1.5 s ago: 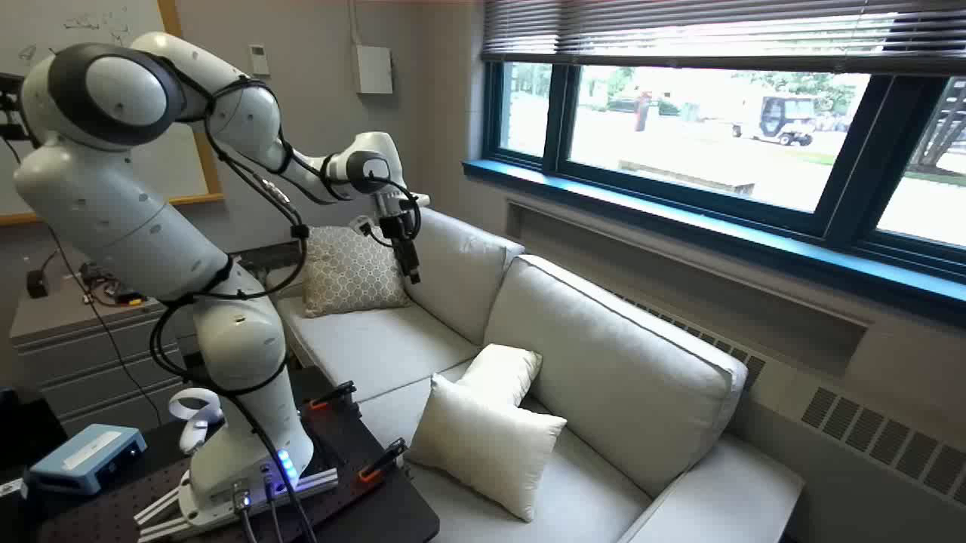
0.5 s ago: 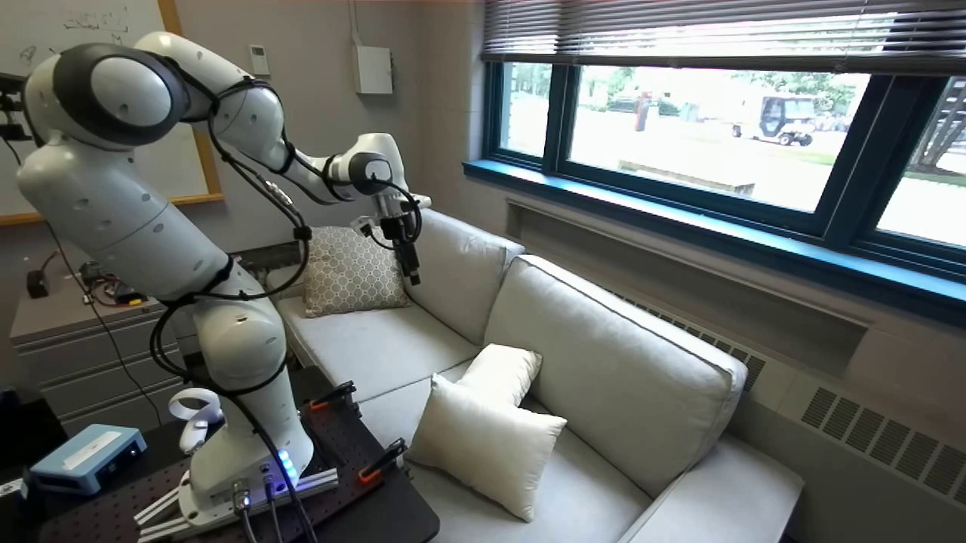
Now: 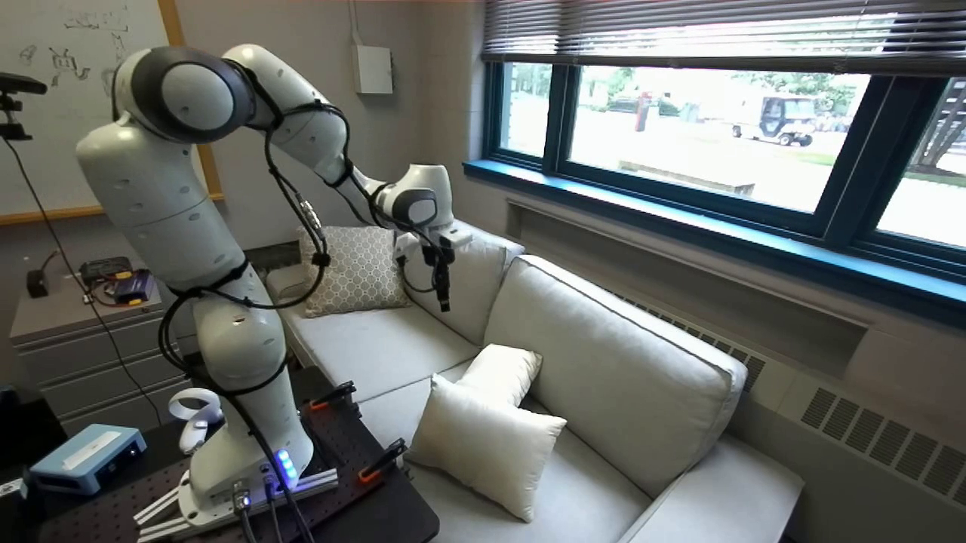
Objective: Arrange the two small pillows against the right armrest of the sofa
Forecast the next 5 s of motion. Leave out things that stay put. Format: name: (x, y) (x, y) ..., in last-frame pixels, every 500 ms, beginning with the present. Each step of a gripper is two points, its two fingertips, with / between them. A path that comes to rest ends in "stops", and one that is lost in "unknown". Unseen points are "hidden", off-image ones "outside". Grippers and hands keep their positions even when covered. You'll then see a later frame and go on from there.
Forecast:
gripper: (447, 309)/(447, 293) (472, 361)/(483, 339) (471, 379)/(487, 358) (475, 382)/(493, 363) (492, 386)/(511, 370) (505, 391)/(523, 377) (488, 390)/(501, 378) (476, 407)/(487, 397) (492, 401)/(504, 391) (500, 380)/(512, 368) (475, 400)/(487, 391)

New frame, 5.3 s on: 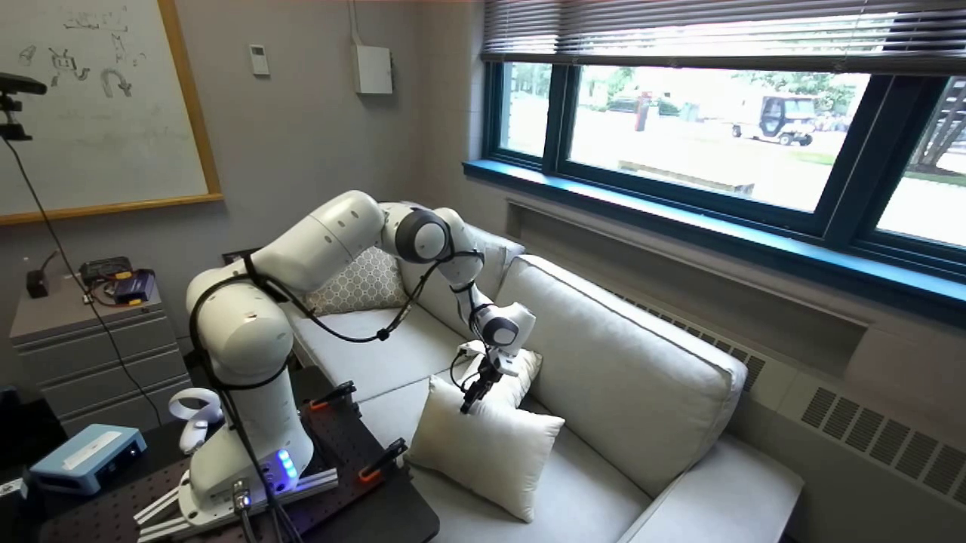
small white pillow: (481, 448) (481, 448) (485, 445) (500, 433) (528, 412) (542, 411) (536, 427) (532, 446) (533, 462) (538, 463) (533, 484)
gripper: (465, 411)/(476, 403) (463, 414)/(472, 408) (469, 413)/(473, 411) (498, 392)/(500, 391) (521, 370)/(524, 369) (538, 361)/(542, 361) (538, 373)/(542, 374) (540, 416)/(543, 418) (552, 420)/(555, 423) (558, 417)/(561, 420) (559, 450)/(561, 454)

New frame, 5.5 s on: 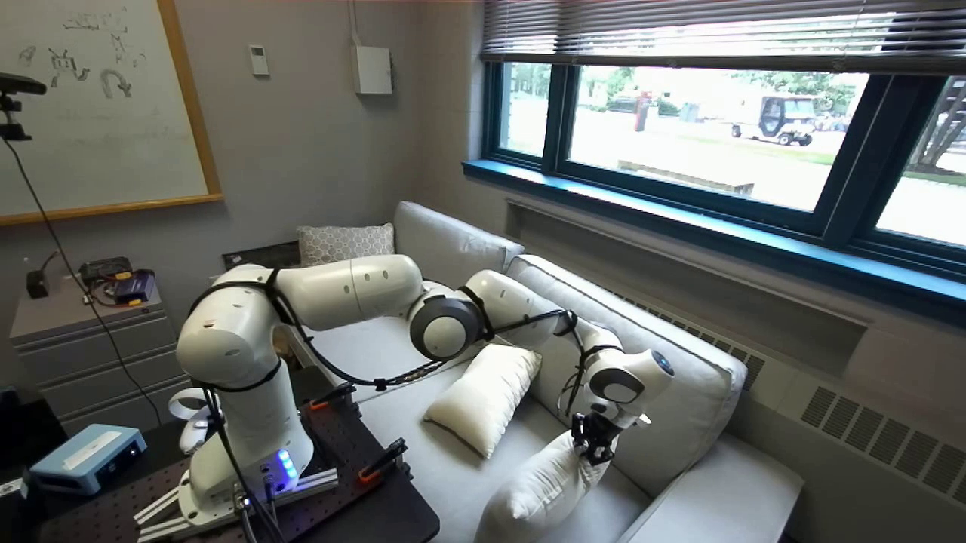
small white pillow: (543, 493) (545, 499) (546, 504) (547, 507) (551, 508) (561, 513) (570, 518) stops
gripper: (572, 456)/(575, 460) (573, 460)/(576, 463) (585, 479)/(588, 483) (584, 478)/(587, 482) (580, 470)/(595, 492) (589, 473)/(613, 509) (614, 473)/(645, 506) (629, 423)/(666, 440) (611, 378)/(645, 383) (611, 382)/(646, 388) (595, 398)/(627, 404)

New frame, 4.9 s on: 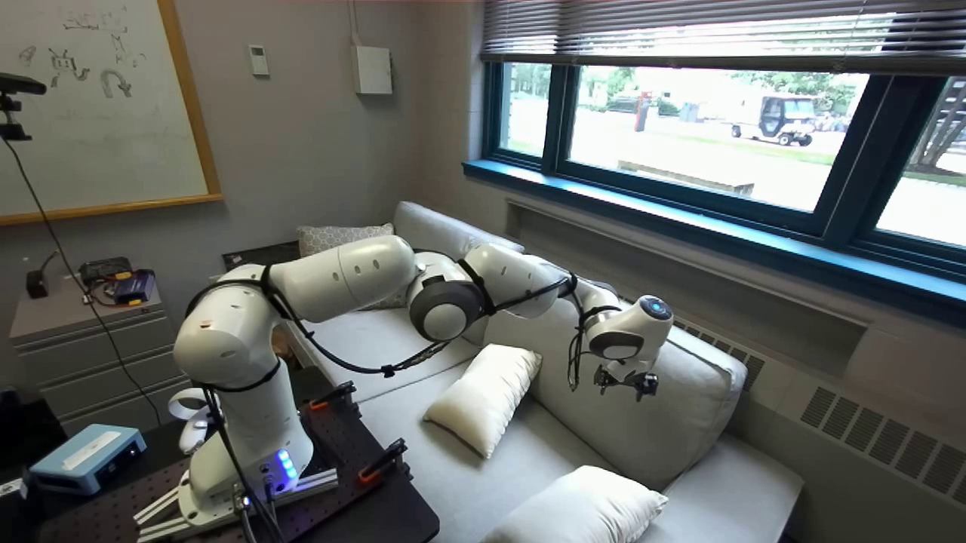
gripper: (603, 394)/(637, 400) (577, 412)/(606, 418) (565, 408)/(592, 414) (541, 384)/(565, 388) (528, 368)/(551, 373) (530, 369)/(554, 374) (530, 380)/(554, 387) (511, 386)/(533, 399) (497, 380)/(517, 395) stops

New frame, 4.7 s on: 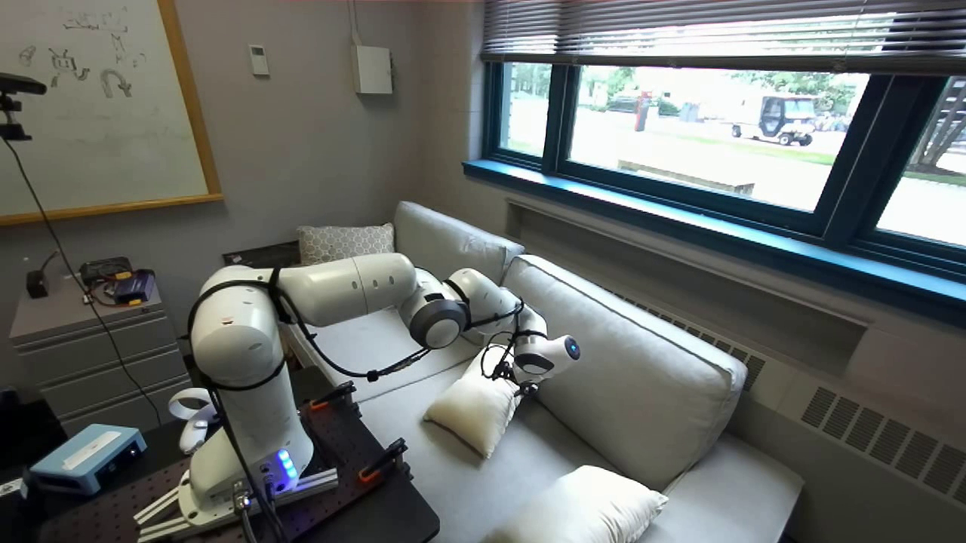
small white pillow: (485, 398) (483, 398) (483, 398) (481, 397) (478, 392) (476, 386) (473, 379) (476, 380) (480, 385) stops
gripper: (494, 379)/(514, 394) (491, 384)/(512, 397) (486, 389)/(506, 403) (481, 391)/(495, 402) (486, 394)/(489, 397) (479, 382)/(481, 384) (475, 365)/(476, 367) (471, 344)/(473, 345) (465, 337)/(467, 338) (456, 346)/(466, 349) (465, 376)/(487, 386)

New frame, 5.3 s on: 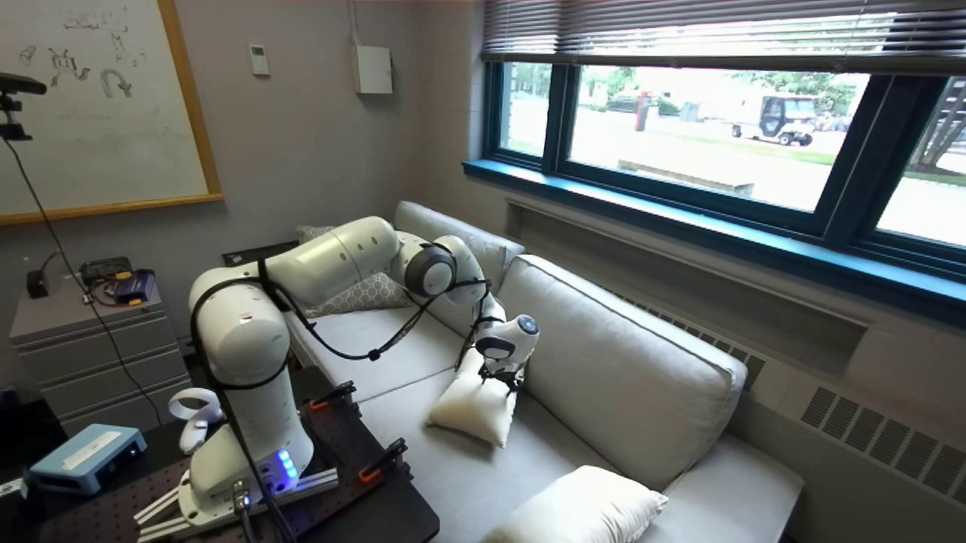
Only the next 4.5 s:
small white pillow: (478, 397) (478, 396) (478, 395) (478, 395) (478, 395) (477, 394) (471, 390) (465, 385) (460, 381) (457, 379)
gripper: (484, 382)/(507, 392) (496, 371)/(520, 380) (503, 375)/(526, 384) (497, 380)/(520, 390) (491, 382)/(511, 395) (502, 387)/(524, 399) (490, 384)/(511, 397) (472, 374)/(491, 388) (453, 359)/(468, 375) (450, 363)/(458, 372)

